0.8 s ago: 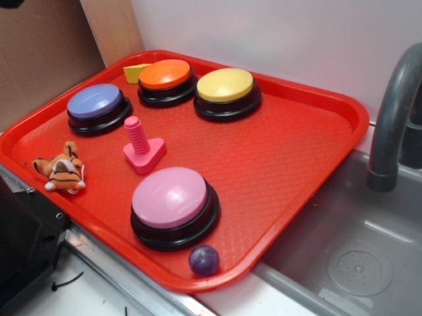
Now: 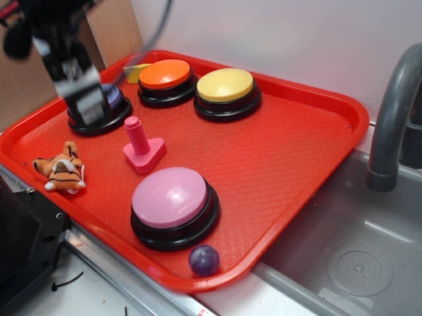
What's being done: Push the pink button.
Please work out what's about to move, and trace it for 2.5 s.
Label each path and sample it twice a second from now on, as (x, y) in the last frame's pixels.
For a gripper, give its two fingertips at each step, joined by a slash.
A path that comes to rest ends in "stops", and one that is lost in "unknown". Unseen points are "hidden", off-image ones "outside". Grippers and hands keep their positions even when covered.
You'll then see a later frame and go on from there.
robot's right gripper: (78, 80)/(95, 110) (148, 175)/(153, 222) (185, 174)/(191, 217) (164, 151)/(167, 196) (144, 123)/(144, 166) (131, 107)/(127, 147)

